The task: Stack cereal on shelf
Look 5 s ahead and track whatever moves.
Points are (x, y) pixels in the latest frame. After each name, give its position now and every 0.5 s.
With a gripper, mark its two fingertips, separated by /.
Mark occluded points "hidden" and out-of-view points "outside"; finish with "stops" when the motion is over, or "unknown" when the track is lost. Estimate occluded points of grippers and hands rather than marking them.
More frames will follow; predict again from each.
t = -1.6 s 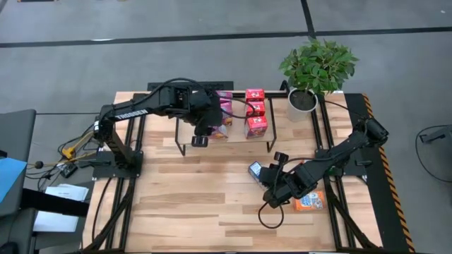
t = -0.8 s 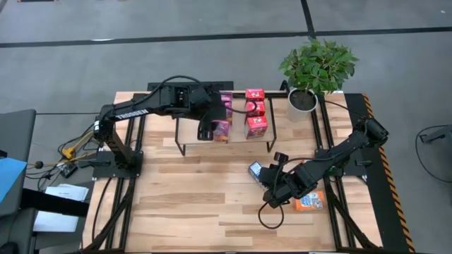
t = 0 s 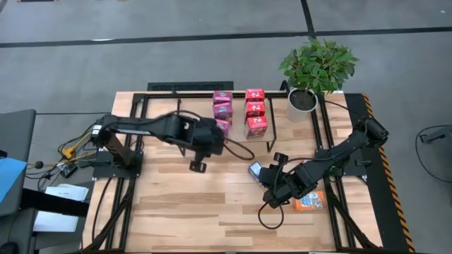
robot's left gripper: (214, 148)/(213, 148) (225, 139)/(225, 139) (227, 132)/(227, 132) (230, 133)/(230, 133) (206, 142)/(206, 142) (212, 136)/(212, 136) (214, 132)/(214, 132) (215, 143)/(215, 143) (221, 137)/(221, 137) (221, 134)/(221, 134) (224, 153)/(224, 155)
robot's right gripper: (261, 176)/(263, 170) (261, 177)/(263, 172) (261, 178)/(262, 172) (260, 178)/(262, 172) (261, 177)/(263, 172) (260, 177)/(262, 171) (260, 177)/(262, 172) (260, 178)/(262, 172) (260, 178)/(262, 172) (261, 178)/(262, 172) (276, 174)/(280, 165)

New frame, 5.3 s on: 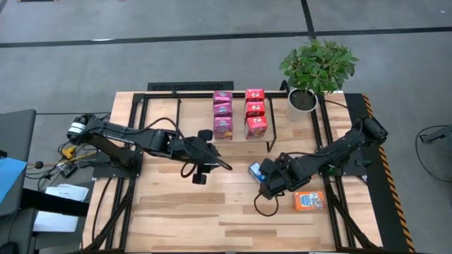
blue cereal box: (261, 176) (261, 176) (261, 176) (257, 176) (240, 178) (228, 169) (225, 167) stops
robot's left gripper: (221, 156)/(220, 165) (217, 155)/(216, 169) (215, 154)/(215, 168) (216, 156)/(215, 170) (216, 152)/(214, 167) (209, 147)/(207, 161) (210, 150)/(208, 164) (212, 155)/(209, 169) (214, 152)/(210, 169) (213, 153)/(210, 168) (213, 156)/(210, 168)
robot's right gripper: (263, 180)/(270, 168) (261, 183)/(268, 172) (261, 181)/(268, 172) (259, 182)/(262, 176) (245, 187)/(247, 180) (236, 178)/(238, 169) (229, 172)/(230, 163) stops

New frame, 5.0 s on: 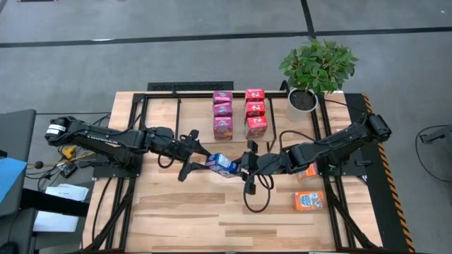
blue cereal box: (222, 165) (222, 165) (212, 151) (202, 136) (192, 122) (189, 107) (194, 101) (196, 103) stops
robot's left gripper: (213, 156)/(210, 168) (212, 157)/(210, 167) (210, 157)/(209, 165) (199, 147)/(198, 156) (182, 118)/(183, 127) (180, 100)/(181, 108) (188, 93)/(188, 101) (192, 94)/(191, 102) (192, 92)/(192, 100) stops
robot's right gripper: (229, 172)/(230, 163) (229, 172)/(230, 163) (232, 177)/(233, 163) (241, 183)/(243, 169) stops

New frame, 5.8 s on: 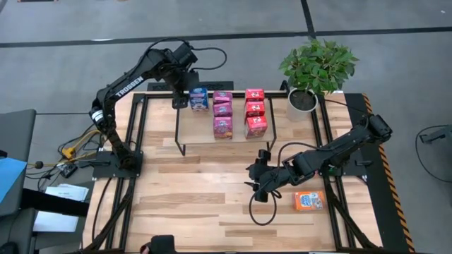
orange cereal box: (305, 170) hidden hidden hidden hidden (305, 170) (305, 170) (305, 170) (295, 175) (272, 181) (253, 184)
robot's left gripper: (187, 88)/(188, 100) (178, 98)/(181, 112) (202, 130)/(198, 147) (210, 149)/(203, 167) (209, 152)/(201, 170) (210, 152)/(202, 170) (210, 152)/(203, 170) (211, 152)/(204, 170) (213, 154)/(204, 172) (226, 178)/(215, 193) (234, 173)/(224, 188)
robot's right gripper: (244, 183)/(246, 169) (257, 180)/(259, 167) (290, 176)/(297, 165) (297, 172)/(309, 166) (303, 171)/(315, 166) (306, 171)/(319, 167) (306, 173)/(318, 169) (304, 173)/(315, 170) (301, 174)/(309, 171) (276, 190)/(279, 183) (258, 187)/(260, 179)

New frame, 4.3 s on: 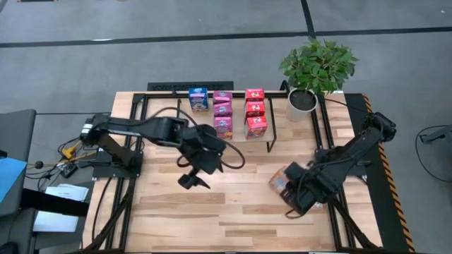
orange cereal box: (282, 179) (258, 183) (245, 185) (240, 186) (239, 184) (238, 184) (237, 184) (237, 184) (237, 184) (229, 184) (213, 169)
robot's left gripper: (222, 172)/(210, 187) (232, 176)/(222, 191) (234, 166)/(226, 181) (232, 172)/(225, 186) (234, 172)/(227, 186) (236, 170)/(230, 185) (236, 172)/(229, 186) (235, 174)/(231, 183) (234, 174)/(231, 182) (230, 173)/(227, 180) (203, 160)/(201, 169)
robot's right gripper: (287, 182)/(294, 176) (265, 187)/(268, 178) (251, 189)/(252, 180) (241, 187)/(242, 178) (241, 186)/(241, 177) (239, 186)/(240, 177) (239, 186)/(240, 177) (239, 186)/(240, 177) (239, 188)/(240, 176) (247, 188)/(248, 175) (261, 190)/(263, 177)

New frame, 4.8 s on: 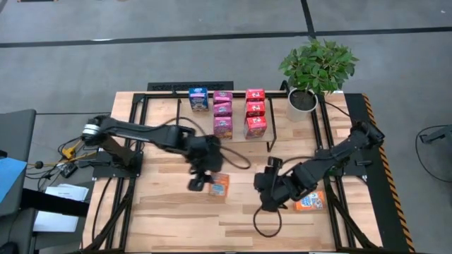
orange cereal box: (219, 185) (203, 146) (191, 115) (195, 114) (198, 113) (198, 111) stops
robot's left gripper: (219, 176)/(216, 183) (182, 123)/(182, 132) (186, 107)/(186, 115) (193, 107)/(193, 115) (195, 106)/(195, 114) (195, 104)/(194, 112) (194, 100)/(193, 113) (189, 93)/(190, 107) (189, 104)/(189, 117) (196, 126)/(193, 139) (196, 134)/(193, 147)
robot's right gripper: (257, 188)/(259, 175) (260, 189)/(262, 176) (258, 188)/(261, 175) (258, 188)/(261, 175) (258, 188)/(261, 175) (258, 188)/(261, 175) (258, 188)/(261, 175) (258, 188)/(261, 175) (287, 183)/(295, 174) (298, 204)/(304, 199) (295, 203)/(298, 200)

